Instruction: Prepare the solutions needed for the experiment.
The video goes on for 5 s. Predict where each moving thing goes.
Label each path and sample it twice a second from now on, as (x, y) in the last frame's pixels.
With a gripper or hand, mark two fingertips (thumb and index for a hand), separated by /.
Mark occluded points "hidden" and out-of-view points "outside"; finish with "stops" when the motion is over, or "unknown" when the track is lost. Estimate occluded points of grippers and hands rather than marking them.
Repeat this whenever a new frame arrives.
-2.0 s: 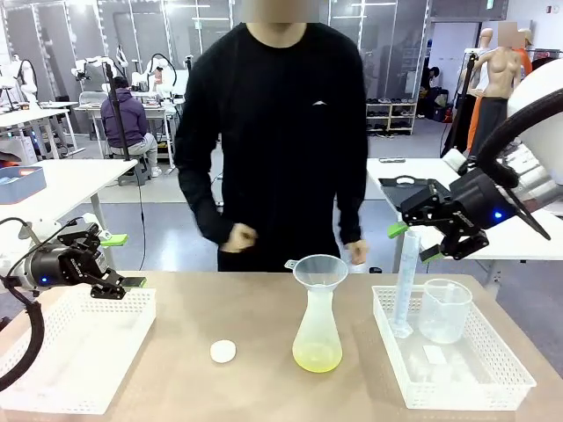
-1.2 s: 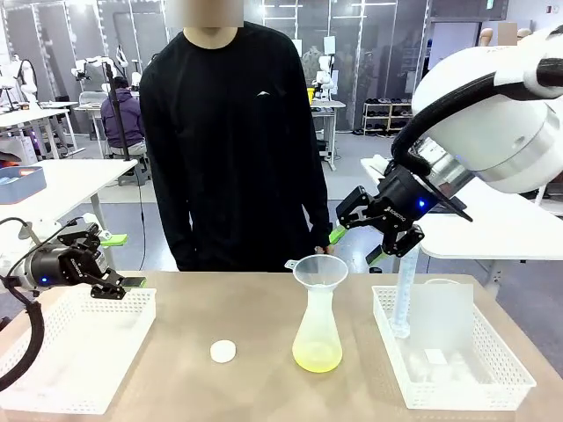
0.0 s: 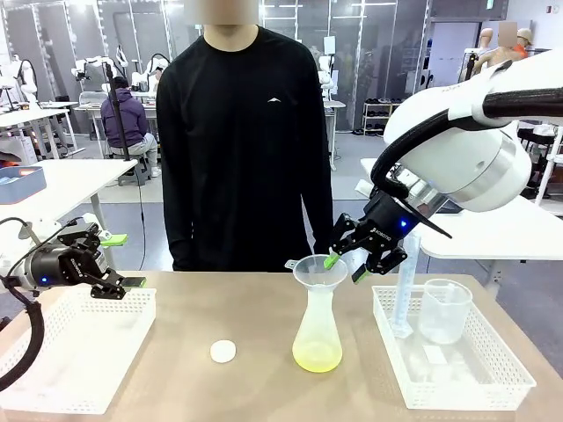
clear plastic funnel: (319, 278) (319, 278) (318, 277) (317, 274) (316, 263) (324, 249) (337, 236) (422, 252) (454, 277) (448, 306) (439, 324)
hand on the right: (317, 265)/(322, 272) (315, 265)/(321, 272) (314, 266)/(320, 272) (314, 266)/(320, 272) (314, 266)/(320, 272) (314, 267)/(320, 272) (314, 269)/(320, 273) (315, 269)/(321, 273) (311, 270)/(327, 279) (309, 283)/(343, 300) (304, 299)/(334, 315)
robot's right gripper: (351, 279)/(328, 266) (341, 279)/(334, 274) (338, 278)/(336, 277) (338, 277)/(337, 277) (338, 266)/(337, 265) (344, 246)/(342, 246) (359, 238)/(358, 237) (444, 257)/(442, 256) (485, 282)/(483, 281) (470, 311)/(469, 309) (466, 326)/(457, 321)

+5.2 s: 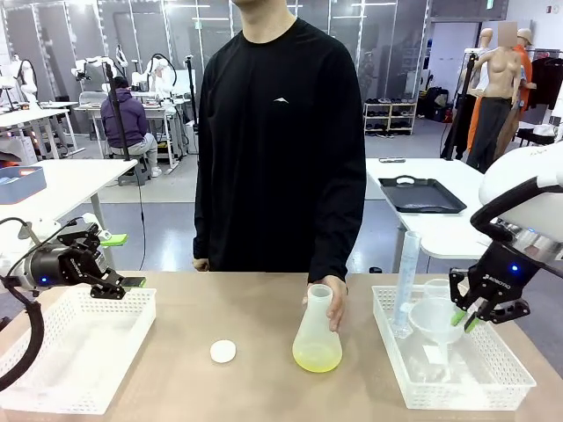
clear plastic funnel: (437, 326) (429, 360) (428, 360) (428, 352) stops
conical flask with yellow liquid: (318, 332) (295, 309) (287, 292) (288, 266) (298, 257) (274, 254) (259, 254) (264, 258) (261, 258) (259, 297) (255, 330)
white screw cap: (223, 352) (223, 352) (223, 352) (223, 352) (246, 289) (262, 219) (252, 215) (258, 220) (258, 222) (255, 257) (254, 291)
hand on the left: (207, 266)/(202, 273) (208, 268)/(203, 274) (208, 270)/(203, 276) (223, 308)/(213, 324) (250, 268)/(245, 286) (261, 207)/(259, 224) (249, 207)/(244, 225) (256, 200)/(247, 216) (264, 214)/(256, 231) (267, 252)/(250, 272) (267, 284)/(248, 302)
hand on the right: (304, 301)/(331, 315) (289, 273)/(309, 289) (281, 254)/(287, 273) (280, 233)/(292, 245) (286, 228)/(302, 236) (270, 222)/(273, 231) (255, 222)/(250, 231) (262, 225)/(258, 236) (262, 227)/(257, 237) (285, 251)/(288, 262) (341, 261)/(347, 266)
robot's right gripper: (470, 332)/(451, 321) (482, 332)/(439, 310) (483, 330)/(438, 307) (483, 330)/(439, 307) (482, 329)/(437, 306) (443, 307)/(409, 281) (404, 301)/(392, 266) (397, 300)/(401, 260) (390, 299)/(397, 257) stops

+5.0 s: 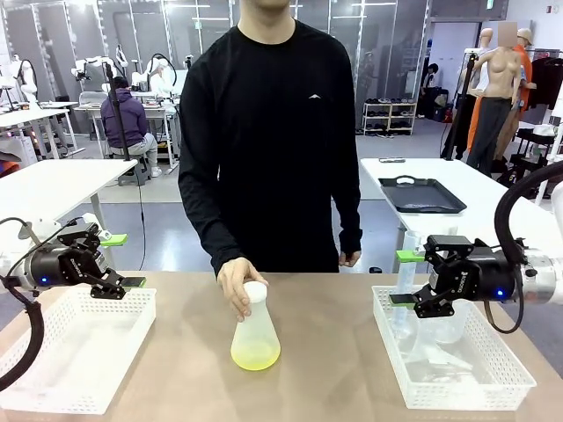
clear plastic funnel: (428, 348) (428, 348) (428, 348) (428, 348) (428, 348) (428, 348) (428, 348) (416, 338) (385, 303) (380, 252) (395, 208)
white perforated basket: (449, 350) (449, 350) (449, 350) (449, 350) (449, 350) (449, 350) (449, 350) (435, 338) (396, 304) (387, 250) (399, 208)
clear graduated cylinder: (406, 285) (406, 285) (406, 285) (406, 285) (406, 285) (406, 285) (406, 285) (396, 275) (369, 251) (363, 209) (377, 175)
clear plastic beaker: (444, 311) (444, 311) (444, 311) (444, 311) (444, 311) (444, 311) (444, 311) (435, 302) (404, 275) (394, 229) (402, 190)
hand on the left: (267, 284)/(248, 302) (230, 249)/(226, 257) (193, 269)/(187, 274) outside outside (342, 272)/(347, 281) (409, 336)/(425, 353) (424, 356)/(444, 373) (381, 316)/(391, 330) (376, 256)/(379, 270) (401, 211)/(399, 224)
hand on the right: (341, 261)/(347, 266) (328, 266)/(333, 271) (316, 265)/(320, 269) (323, 256)/(327, 261) (338, 248)/(344, 253) (354, 241)/(362, 244) (376, 263)/(387, 263) (383, 273)/(391, 274) (378, 257)/(386, 259) (369, 217)/(376, 221) (376, 183)/(385, 185)
robot's left gripper: (126, 243)/(143, 280) (126, 243)/(143, 280) (151, 230)/(167, 256) (187, 247)/(196, 256) (180, 241)/(190, 253) (203, 238)/(206, 231) (208, 242)/(211, 232) (218, 239)/(221, 227) (230, 258)/(242, 240) (223, 246)/(233, 230) (239, 256)/(250, 237)

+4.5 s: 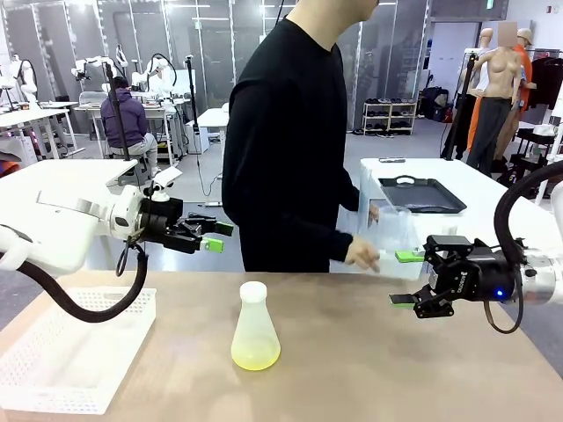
clear plastic funnel: (380, 252) (395, 208) (409, 184) (414, 187) (416, 188) (417, 190) (418, 190) (420, 191) (421, 191) (423, 191) (426, 191)
white perforated basket: (387, 250) (399, 208) (410, 184) (416, 187) (418, 188) (420, 190) (421, 190) (423, 191) (424, 191) stops
clear graduated cylinder: (363, 209) (377, 175) (390, 158) (398, 163) (399, 165) (400, 166) (401, 166) (402, 166) (403, 166) (405, 166) (409, 165)
clear plastic beaker: (394, 229) (402, 190) (412, 170) (419, 175) (420, 177) (421, 178) (421, 178) (422, 178) (423, 178) (425, 178) (429, 178)
hand on the left: (376, 256)/(379, 270) (401, 211)/(399, 224) (421, 186)/(415, 198) (426, 189)/(421, 202) (427, 191)/(422, 204) (428, 193)/(422, 206) (432, 193)/(423, 206) (436, 193)/(424, 205) (437, 193)/(425, 205) (439, 193)/(426, 205) (442, 193)/(430, 205)
hand on the right: (369, 217)/(376, 221) (376, 183)/(385, 185) (388, 164)/(398, 167) (397, 168)/(406, 171) (398, 169)/(407, 172) (398, 171)/(407, 173) (400, 171)/(408, 173) (401, 171)/(409, 173) (402, 171)/(411, 173) (404, 171)/(413, 173) (408, 171)/(417, 173)
robot's left gripper: (223, 246)/(233, 230) (239, 256)/(250, 237) (249, 281)/(262, 256) (236, 286)/(254, 261) (226, 295)/(247, 274) (237, 304)/(259, 284) (243, 311)/(267, 291) (251, 318)/(276, 297) (251, 319)/(277, 298) (255, 315)/(275, 299) (264, 309)/(271, 303)

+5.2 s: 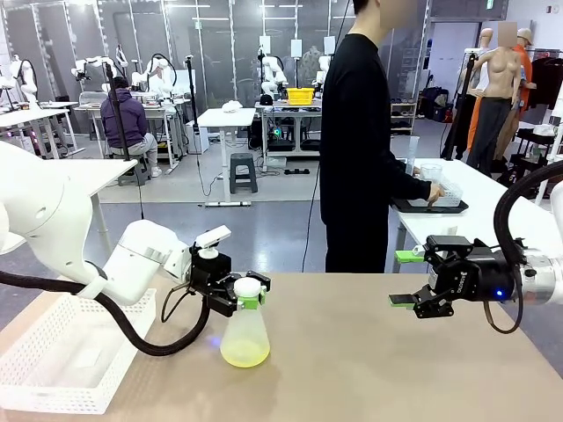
conical flask with yellow liquid: (245, 327) (241, 311) (228, 294) (178, 274) (102, 258) (55, 262) (66, 283) (79, 302) (87, 309) (94, 311) (97, 311)
white screw cap: (247, 287) (244, 268) (233, 248) (178, 229) (90, 214) (36, 218) (47, 242) (63, 264) (74, 273) (84, 275) (87, 275)
robot's left gripper: (267, 306)/(269, 304) (266, 297)/(272, 293) (256, 271)/(264, 267) (202, 247)/(209, 243) (109, 226)/(114, 221) (66, 227)/(71, 222) (77, 252)/(81, 246) (90, 276)/(94, 270) (98, 284)/(101, 278) (107, 288)/(112, 279) (100, 294)/(112, 274)

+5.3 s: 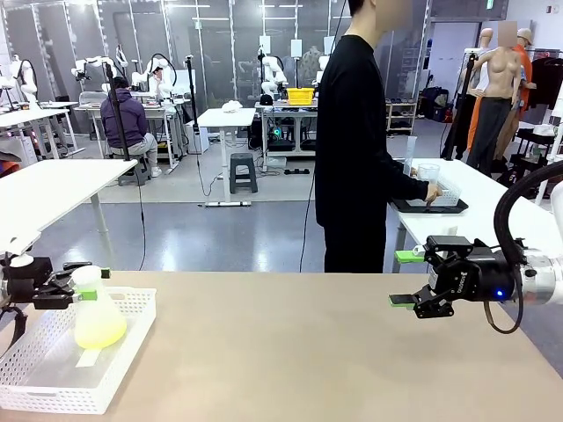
robot's left gripper: (96, 296)/(109, 275) (92, 297)/(105, 275) (92, 297)/(106, 275) (77, 294)/(90, 272) (49, 291)/(63, 273) (11, 295)/(41, 289) (3, 298)/(37, 294) outside/(27, 312) (7, 279)/(36, 316) (29, 261)/(53, 302) (27, 261)/(51, 302)

